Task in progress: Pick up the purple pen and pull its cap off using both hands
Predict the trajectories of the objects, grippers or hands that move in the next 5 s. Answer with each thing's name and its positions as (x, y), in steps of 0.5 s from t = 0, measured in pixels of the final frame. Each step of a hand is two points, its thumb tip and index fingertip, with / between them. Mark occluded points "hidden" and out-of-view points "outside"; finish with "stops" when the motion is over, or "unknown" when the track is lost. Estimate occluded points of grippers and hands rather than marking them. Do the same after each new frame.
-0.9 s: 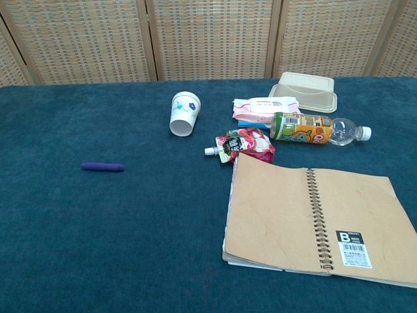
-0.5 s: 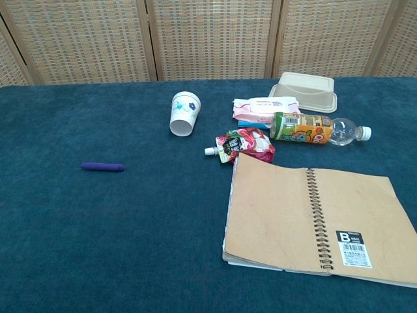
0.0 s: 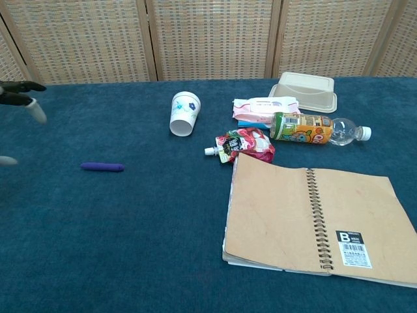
purple pen-shaped clay stick: (103, 167) (103, 167) (103, 167) (103, 167) (104, 167) (109, 157) (144, 119) (237, 94) (274, 95) (285, 95) (289, 98)
left robot hand: (16, 162)/(44, 122) (79, 160)/(89, 146) (87, 170)/(93, 160) (90, 171)/(94, 163) (91, 170)/(95, 163) (97, 161)/(99, 155) (133, 134)/(135, 123) (225, 117)/(225, 107) (261, 119)/(259, 110) (272, 119)/(270, 110) (276, 123)/(273, 113)
right robot hand: outside outside outside outside outside outside outside outside (358, 89)/(334, 61) (319, 86)/(304, 68) (319, 83)/(309, 72)

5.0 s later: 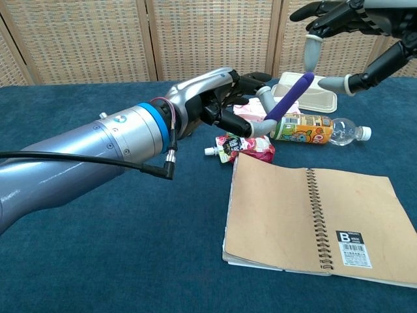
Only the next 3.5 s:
purple pen-shaped clay stick: (289, 98) (292, 96) (292, 97) (295, 99) (294, 96) (291, 85) (314, 83) (410, 139)
left robot hand: (276, 123)/(273, 113) (280, 120)/(276, 111) (275, 119)/(272, 110) (277, 120)/(274, 111) (275, 118)/(271, 109) (247, 107)/(244, 101) (161, 85)/(160, 80) (66, 73)/(65, 68)
right robot hand: (319, 83)/(309, 72) (308, 87)/(298, 76) (311, 89)/(302, 79) (314, 86)/(305, 81) (316, 80)/(308, 77) (334, 66)/(326, 65) (379, 49)/(370, 53) outside

